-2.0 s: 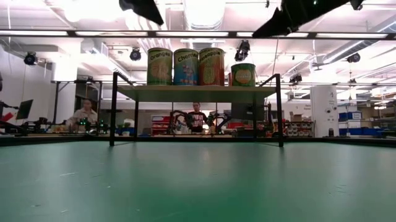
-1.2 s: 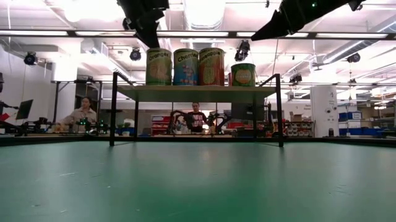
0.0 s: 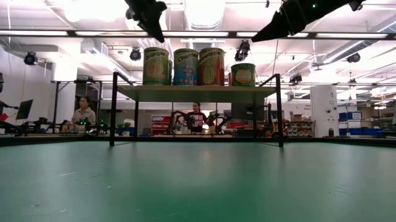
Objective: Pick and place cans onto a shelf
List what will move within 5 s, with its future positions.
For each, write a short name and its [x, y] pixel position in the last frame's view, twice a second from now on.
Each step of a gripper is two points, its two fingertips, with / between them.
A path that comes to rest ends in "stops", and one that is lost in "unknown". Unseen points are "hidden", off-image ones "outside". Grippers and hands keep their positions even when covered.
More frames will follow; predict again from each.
robot's left gripper: [162, 40]/[162, 40] [163, 51]/[163, 51] [164, 64]/[164, 64] [163, 63]/[163, 63] [184, 42]/[184, 42] [188, 54]/[188, 54] [186, 52]/[186, 52] [185, 53]/[185, 53] [183, 54]/[183, 54] [186, 52]/[186, 52] [174, 37]/[174, 37]

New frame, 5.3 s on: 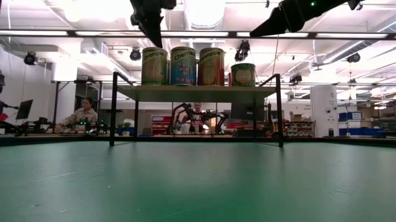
robot's left gripper: [160, 46]/[160, 46] [160, 50]/[160, 50] [161, 50]/[161, 50] [162, 49]/[162, 49] [179, 36]/[179, 36] [183, 57]/[183, 57] [181, 61]/[181, 61] [181, 59]/[181, 59] [179, 59]/[179, 59] [179, 55]/[179, 55] [178, 12]/[178, 12]

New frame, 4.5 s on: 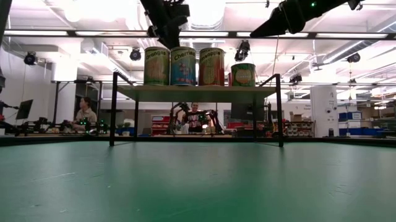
robot's left gripper: [179, 55]/[179, 55] [178, 12]/[178, 12] outside outside outside [141, 0]/[141, 0] [141, 0]/[141, 0] [141, 0]/[141, 0] [141, 0]/[141, 0] [141, 0]/[141, 0] [166, 9]/[166, 9]
robot's right gripper: [249, 35]/[249, 35] [249, 35]/[249, 35] [239, 36]/[239, 36] [234, 63]/[234, 63] [222, 68]/[222, 68] [222, 66]/[222, 66] [220, 65]/[220, 65] [230, 65]/[230, 65] [226, 59]/[226, 59] [227, 62]/[227, 62] [235, 49]/[235, 49]

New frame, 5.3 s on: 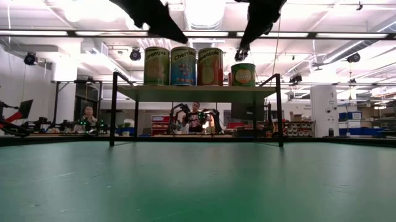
robot's left gripper: [184, 38]/[184, 38] [188, 65]/[188, 65] [186, 66]/[186, 66] [185, 67]/[185, 67] outside outside [91, 8]/[91, 8] [102, 35]/[102, 35] [93, 59]/[93, 59] [88, 53]/[88, 53] [91, 53]/[91, 53]
robot's right gripper: [240, 47]/[240, 47] [252, 52]/[252, 52] [250, 52]/[250, 52] [250, 52]/[250, 52] [248, 54]/[248, 54] [266, 42]/[266, 42] [280, 16]/[280, 16] [301, 13]/[301, 13] [316, 17]/[316, 17] [317, 38]/[317, 38] [308, 54]/[308, 54]

